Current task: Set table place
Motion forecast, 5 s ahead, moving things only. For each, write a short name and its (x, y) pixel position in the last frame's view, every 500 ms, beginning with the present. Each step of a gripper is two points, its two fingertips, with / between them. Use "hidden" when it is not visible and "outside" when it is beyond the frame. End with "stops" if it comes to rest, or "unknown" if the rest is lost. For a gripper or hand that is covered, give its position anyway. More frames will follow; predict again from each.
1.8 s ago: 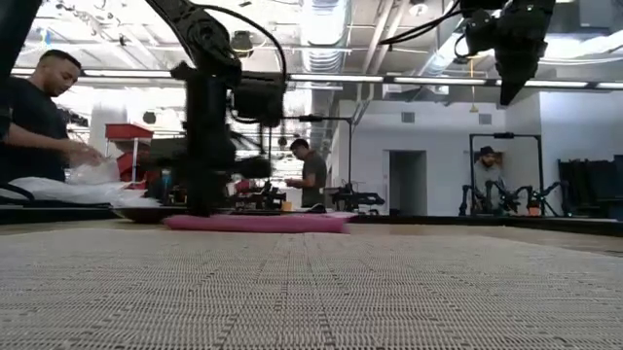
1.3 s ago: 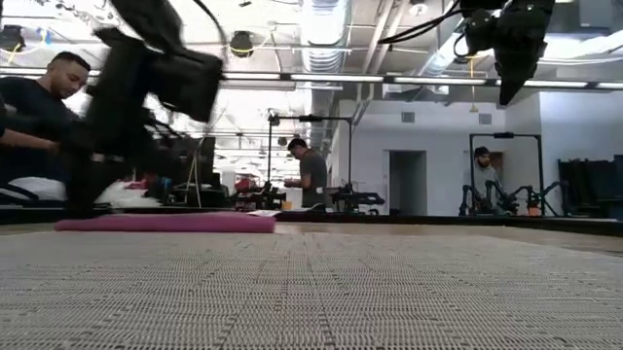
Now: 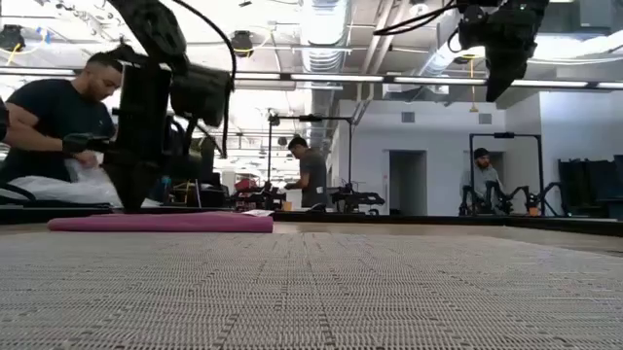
pink folded cloth napkin: (162, 223) (139, 224) (120, 220) (116, 222) (119, 226) (111, 227) (106, 230) stops
left gripper: (128, 213)/(134, 213) (81, 212)/(88, 212) (59, 194)/(66, 194) (83, 176)/(88, 176) (102, 203)/(107, 203) (36, 224)/(44, 224) (15, 225)/(24, 225) (32, 196)/(39, 196) (55, 159)/(60, 159) outside outside
right gripper: (488, 102)/(492, 102) (491, 103)/(495, 103) (493, 103)/(496, 103) (491, 103)/(495, 103) (491, 103)/(495, 103) (492, 103)/(496, 103) (485, 99)/(489, 99) (433, 94)/(446, 100) (371, 89)/(395, 102) (304, 138)/(336, 148) (237, 190)/(278, 193)

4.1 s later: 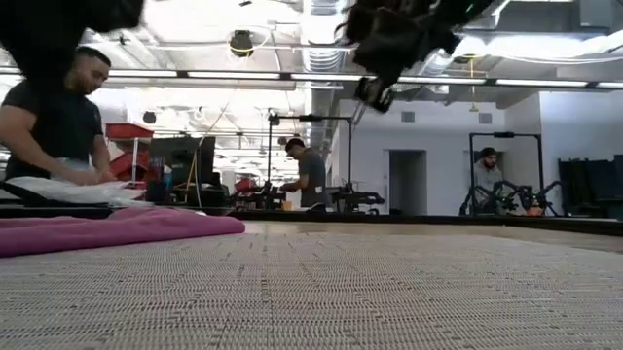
pink folded cloth napkin: (105, 230) (105, 230) (105, 230) (105, 230) (104, 230) (103, 229) (104, 230) (117, 230) (138, 229) (154, 228) (152, 227)
right gripper: (357, 97)/(383, 112) (290, 149)/(325, 157) (237, 191)/(274, 195) (230, 203)/(251, 206) (216, 209)/(232, 212) (207, 213)/(229, 220) (212, 220)/(231, 224) (236, 221)/(247, 223) (268, 219)/(276, 220) (293, 218)/(299, 218) (290, 218)/(295, 218)

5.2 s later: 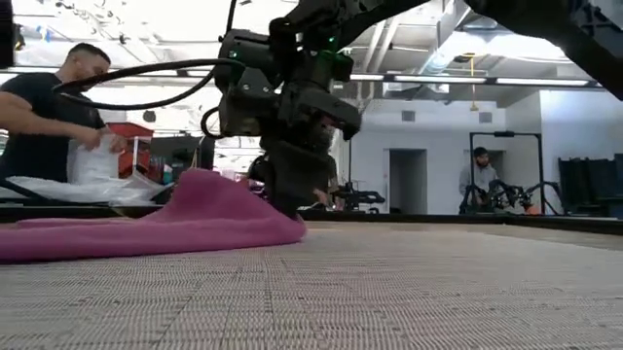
pink folded cloth napkin: (152, 227) (153, 228) (155, 230) (154, 231) (153, 232) (153, 230) (151, 230) (142, 241) (132, 251) stops
grey woven placemat: (311, 291) (311, 291) (311, 291) (311, 291) (310, 290) (309, 289) (304, 287) (289, 282) (273, 277) (262, 274) (253, 272)
left gripper: outside outside (14, 187)/(23, 187) (21, 184)/(31, 184) (34, 187)/(43, 187) (46, 201)/(54, 201) (51, 214)/(58, 214) (30, 218)/(34, 218) (9, 222)/(10, 222) (11, 196)/(13, 196) (28, 149)/(35, 149)
right gripper: (288, 218)/(294, 218) (287, 213)/(293, 213) (287, 207)/(292, 207) (294, 213)/(299, 213) (302, 221)/(307, 221) (301, 220)/(307, 220) (301, 220)/(307, 220) (302, 220)/(308, 220) (303, 220)/(309, 220) (300, 220)/(306, 220) (294, 220)/(300, 220)

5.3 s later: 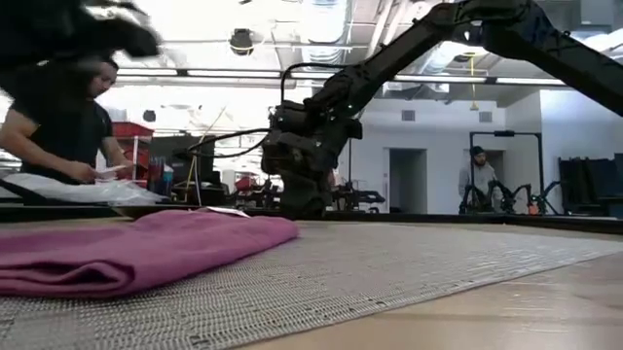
pink folded cloth napkin: (128, 251) (125, 256) (123, 251) (116, 240) (109, 230) (106, 231) (99, 231) stops
grey woven placemat: (248, 270) (258, 275) (258, 273) (262, 260) (267, 249) (270, 254) (279, 267) (288, 279) (286, 268) stops
left gripper: (39, 121)/(49, 121) (35, 222)/(45, 222) (33, 228)/(42, 228) (29, 227)/(39, 227) (51, 220)/(59, 220) (82, 218)/(89, 218) (101, 215)/(108, 215) (121, 212)/(127, 212) (134, 167)/(140, 166) (26, 197)/(29, 197) (6, 203)/(11, 203)
right gripper: (290, 220)/(296, 220) (290, 221)/(296, 221) (289, 221)/(295, 221) (290, 220)/(296, 220) (297, 212)/(303, 212) (307, 209)/(312, 209) (317, 220)/(322, 220) (327, 231)/(332, 231) (323, 123)/(343, 132) (291, 73)/(328, 108) (256, 105)/(289, 139)

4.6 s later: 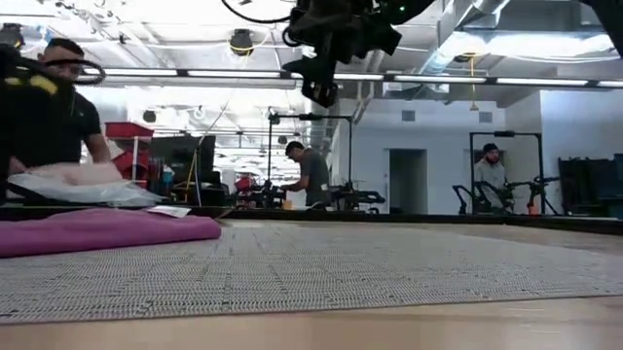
pink folded cloth napkin: (95, 231) (95, 231) (95, 231) (96, 231) (98, 231) (98, 231) (98, 231) (101, 231) (107, 230) stops
left gripper: (0, 206)/(3, 206) (8, 202)/(13, 202) (16, 197)/(23, 197) (19, 195)/(27, 195) (19, 195)/(27, 195) (19, 195)/(27, 195) (19, 195)/(27, 195) (20, 194)/(28, 194) (21, 194)/(29, 194) (20, 193)/(28, 193) (14, 188)/(23, 188)
right gripper: (283, 67)/(324, 107) (250, 114)/(281, 147) (216, 161)/(237, 188) (201, 188)/(220, 210) (196, 206)/(219, 228) (192, 191)/(210, 218) (195, 211)/(219, 227) (204, 216)/(226, 225) (218, 209)/(231, 215) (233, 205)/(239, 207) (254, 208)/(260, 209)

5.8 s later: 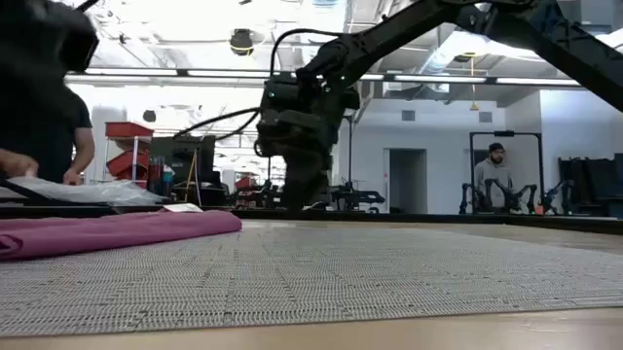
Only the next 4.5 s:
left gripper: (5, 180)/(14, 180) (16, 195)/(25, 195) (8, 191)/(15, 191) (19, 206)/(28, 206) (11, 218)/(20, 218) (1, 229)/(11, 229) stops
right gripper: (288, 214)/(294, 214) (304, 227)/(309, 227) (307, 225)/(312, 225) stops

